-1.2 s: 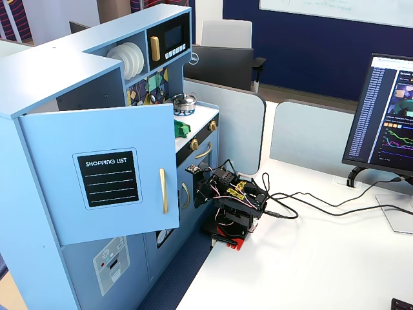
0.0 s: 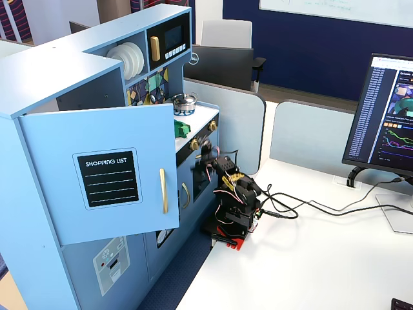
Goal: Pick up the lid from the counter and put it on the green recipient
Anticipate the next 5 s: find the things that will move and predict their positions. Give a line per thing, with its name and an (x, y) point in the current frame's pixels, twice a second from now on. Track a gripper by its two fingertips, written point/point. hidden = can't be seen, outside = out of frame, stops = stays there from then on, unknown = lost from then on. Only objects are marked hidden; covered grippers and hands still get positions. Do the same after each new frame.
green lid: (173, 127) (173, 127) (173, 127) (172, 127) (168, 121) (156, 102) (144, 107) hidden hidden hidden hidden
black robot gripper: (191, 169)/(194, 170) (181, 135)/(184, 138) (175, 131)/(181, 132) (172, 131)/(179, 128) (171, 125)/(174, 124) (161, 106)/(165, 104) (152, 110)/(155, 108) (148, 118)/(151, 116) (146, 124)/(149, 122) (145, 128)/(150, 124) (146, 130)/(154, 124)

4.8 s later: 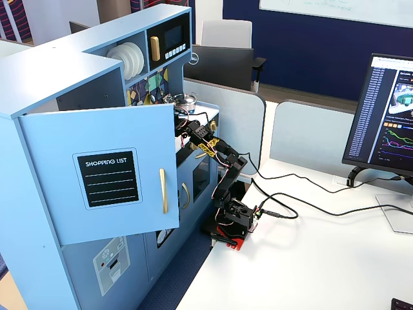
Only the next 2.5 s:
black robot gripper: (145, 132)/(154, 125) (147, 127)/(155, 121) (165, 137)/(170, 134) (184, 189)/(187, 189) (191, 204)/(193, 204) (195, 207)/(197, 207)

